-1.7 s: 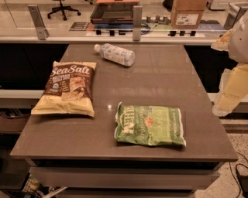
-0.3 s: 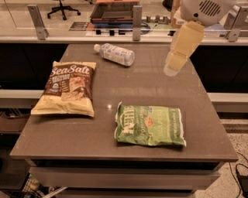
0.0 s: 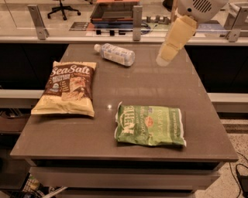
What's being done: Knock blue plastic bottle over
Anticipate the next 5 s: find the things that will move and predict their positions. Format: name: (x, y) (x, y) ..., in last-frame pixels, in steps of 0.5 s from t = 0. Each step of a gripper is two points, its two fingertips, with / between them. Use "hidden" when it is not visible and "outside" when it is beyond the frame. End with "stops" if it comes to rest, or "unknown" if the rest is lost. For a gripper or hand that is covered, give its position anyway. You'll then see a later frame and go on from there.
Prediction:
robot gripper: (161, 64)/(176, 27) (152, 52)/(170, 20) (141, 47)/(160, 19) (129, 48)/(149, 22) (119, 53)/(138, 29) (115, 52)/(134, 28) (112, 54)/(131, 32) (109, 57)/(127, 36) (110, 57)/(125, 40) (116, 54)/(123, 47) (117, 53)/(122, 49)

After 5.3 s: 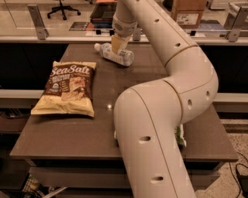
clear plastic water bottle: (115, 55) (116, 54) (115, 55) (115, 55) (115, 55) (115, 55) (114, 55) (113, 55) (113, 55) (116, 54) (121, 51)
robot gripper: (117, 53)/(122, 49) (111, 57)/(125, 45) (105, 60)/(125, 40) (103, 62)/(125, 43) (104, 64)/(124, 46) (106, 64)/(123, 48) (110, 63)/(119, 51) (110, 63)/(118, 51) (110, 63)/(118, 51) (112, 61)/(121, 51) (115, 59)/(125, 48)

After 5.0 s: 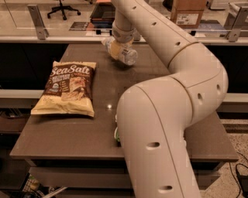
clear plastic water bottle: (121, 51) (126, 50) (129, 50) (134, 48) (136, 45) (136, 43) (136, 40) (137, 36) (138, 31) (136, 27) (131, 24)
robot gripper: (115, 59)/(125, 48) (119, 59)/(129, 47) (122, 58)/(131, 46) (126, 56)/(135, 44) (129, 53)/(137, 41) (130, 52)/(138, 39) (130, 51)/(138, 37) (132, 47)/(140, 32) (133, 43)/(141, 28) (132, 39)/(140, 24) (127, 36)/(135, 20)

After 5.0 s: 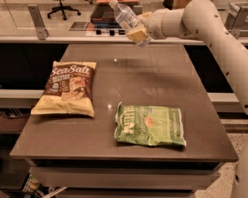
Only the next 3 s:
clear plastic water bottle: (131, 24) (127, 23) (125, 24) (124, 27) (123, 30) (121, 31) (120, 32)
robot gripper: (127, 36)/(135, 20) (124, 36)/(131, 20) (121, 37)/(128, 21) (120, 40)/(127, 25) (118, 42)/(125, 27) (117, 44)/(124, 29) (116, 44)/(122, 30)

